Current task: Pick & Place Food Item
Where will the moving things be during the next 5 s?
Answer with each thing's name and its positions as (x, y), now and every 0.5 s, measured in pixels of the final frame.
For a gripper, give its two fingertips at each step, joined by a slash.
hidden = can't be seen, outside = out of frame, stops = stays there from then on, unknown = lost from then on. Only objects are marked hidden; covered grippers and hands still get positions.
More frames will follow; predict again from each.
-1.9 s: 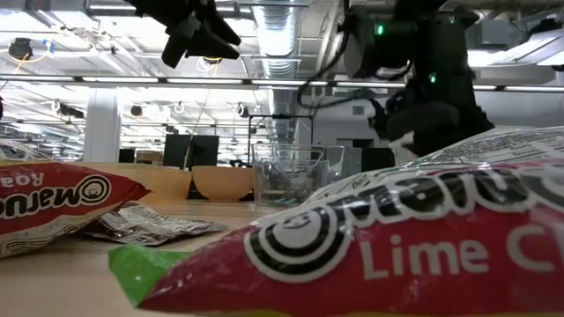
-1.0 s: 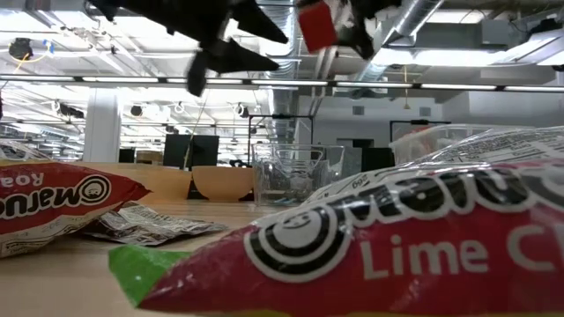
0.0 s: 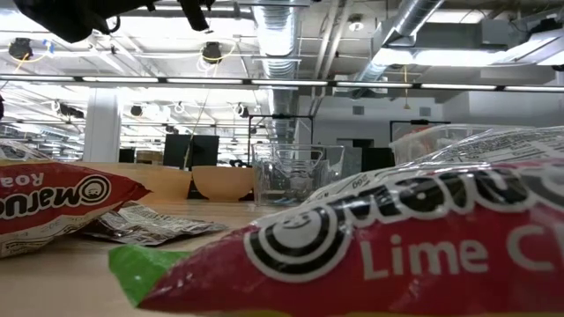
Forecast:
small red box: hidden hidden hidden hidden hidden hidden hidden (281, 0) (283, 0) (287, 1) (293, 1)

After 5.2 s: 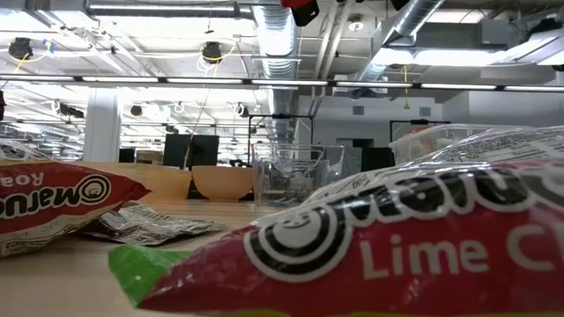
small red box: (295, 1) hidden hidden (191, 74) (128, 131) (108, 148) (93, 158) (89, 158) hidden hidden hidden
robot's left gripper: outside outside outside (191, 67)/(193, 72) (120, 129)/(122, 133) (100, 152)/(98, 156) (100, 150)/(95, 152) (92, 154)/(84, 156) (84, 158)/(72, 158) (102, 142)/(81, 145) (157, 102)/(155, 95)
robot's right gripper: outside outside (307, 0)/(284, 46) (316, 55)/(301, 96) (318, 53)/(301, 94) (323, 56)/(302, 95) stops

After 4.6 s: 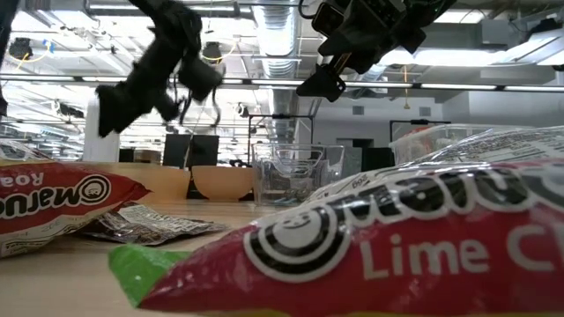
robot's left gripper: (112, 133)/(96, 137) (171, 88)/(168, 79) (207, 45)/(194, 31) (202, 31)/(182, 14) (218, 24)/(200, 9) (223, 25)/(207, 12) (223, 23)/(207, 9) (229, 16)/(213, 1) (229, 16)/(214, 1) (226, 19)/(210, 5) (228, 11)/outside
robot's right gripper: (321, 54)/(300, 92) (326, 59)/(305, 98) (348, 87)/(331, 124) (407, 87)/(384, 127) (465, 19)/(433, 65) (494, 53)/(450, 92) (519, 120)/(458, 146) (544, 94)/(447, 136) (529, 112)/(418, 151) (553, 120)/(418, 174) (518, 172)/(408, 209)

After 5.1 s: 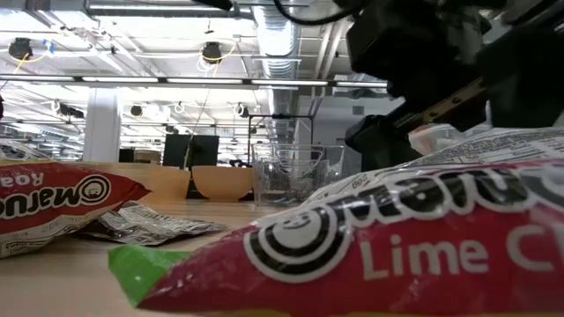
white bottle: hidden hidden hidden hidden (380, 137) (361, 18) hidden hidden hidden hidden hidden
robot's left gripper: (229, 9)/outside (229, 9)/outside (228, 10)/outside (223, 6)/outside (207, 21)/(180, 5) (229, 72)/(207, 70) (260, 7)/outside outside outside outside outside
robot's right gripper: (494, 180)/(401, 210) (383, 207)/(351, 213) (375, 208)/(368, 219) (381, 210)/(375, 217) (350, 147)/(345, 155) outside outside outside outside outside outside

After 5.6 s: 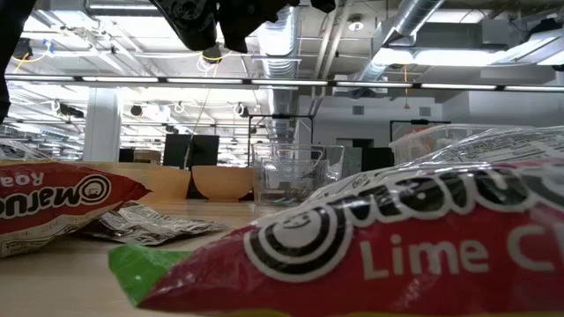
white bottle: hidden hidden hidden (299, 87) (204, 107) (159, 124) (144, 137) (136, 145) (126, 156) (119, 166) (118, 171)
robot's left gripper: outside outside outside (282, 100)/(278, 108) (197, 93)/(182, 105) (159, 104)/(140, 109) (146, 123)/(126, 123) (139, 126)/(119, 125) (130, 135)/(111, 134) (126, 146)/(106, 144) (122, 152)/(103, 149)

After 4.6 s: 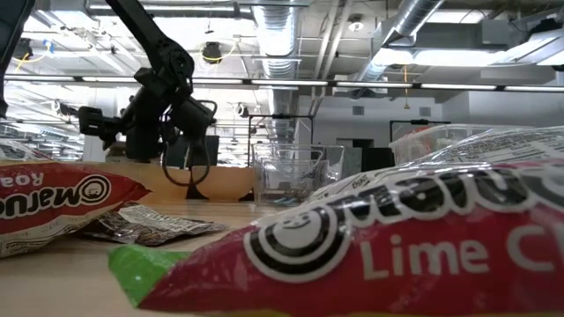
red Maruchan roast ramen packet: (40, 203) (40, 203) (40, 203) (40, 203) (40, 203) (40, 203) (40, 203) (40, 203) (40, 203) (40, 203) (38, 191)
robot's left gripper: (125, 149)/(105, 146) (122, 152)/(103, 149) (121, 154)/(102, 152) (125, 153)/(93, 151) (132, 137)/(101, 138) (177, 112)/(150, 127) (219, 51)/(212, 49) (224, 25)/(217, 13) (220, 25)/outside (122, 90)/(41, 50) (83, 140)/outside

